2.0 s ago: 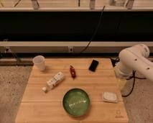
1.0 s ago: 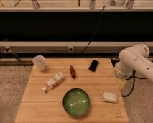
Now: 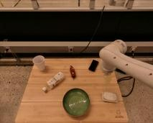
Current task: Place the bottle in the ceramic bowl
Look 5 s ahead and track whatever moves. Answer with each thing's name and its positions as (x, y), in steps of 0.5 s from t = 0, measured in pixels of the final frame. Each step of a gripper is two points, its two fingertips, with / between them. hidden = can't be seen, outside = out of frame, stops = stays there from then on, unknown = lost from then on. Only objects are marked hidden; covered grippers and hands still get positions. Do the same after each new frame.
robot's right gripper: (106, 84)/(100, 67) (98, 81)/(91, 66) (93, 79)/(85, 64) (87, 78)/(78, 64) (84, 78)/(74, 65) (81, 77)/(70, 65) (79, 77)/(68, 66) (78, 77)/(66, 67) (77, 78)/(65, 68) (75, 80)/(62, 71) (71, 81)/(59, 73)

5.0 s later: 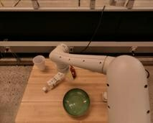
clear plastic bottle with white label: (54, 82) (54, 82) (54, 83) (55, 85) (55, 87) (55, 87) (55, 87) (54, 88) (54, 87) (55, 85) (58, 83)
robot's right gripper: (71, 81)/(59, 73) (69, 82)/(56, 76) (67, 84)/(55, 78) (66, 84)/(54, 78) (67, 84)/(55, 78) (67, 84)/(55, 79) (66, 85)/(55, 80) (63, 84)/(58, 82) (61, 81)/(60, 80) (62, 79)/(61, 79) (64, 77)/(63, 76)

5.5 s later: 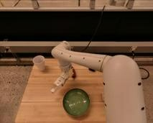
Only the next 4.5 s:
clear plastic bottle with white label: (60, 81) (63, 83) (67, 85) (70, 87) (75, 90) (76, 92) (76, 94) (77, 95) (78, 96) (80, 98)
robot's right gripper: (68, 77)/(67, 76) (71, 78)/(70, 78) (75, 80)/(73, 79) (78, 82)/(77, 81) (82, 85)/(81, 84) (83, 87)/(81, 86) (83, 89)/(82, 88) (87, 92)/(79, 87) (88, 92)/(79, 87) (90, 93)/(78, 86)

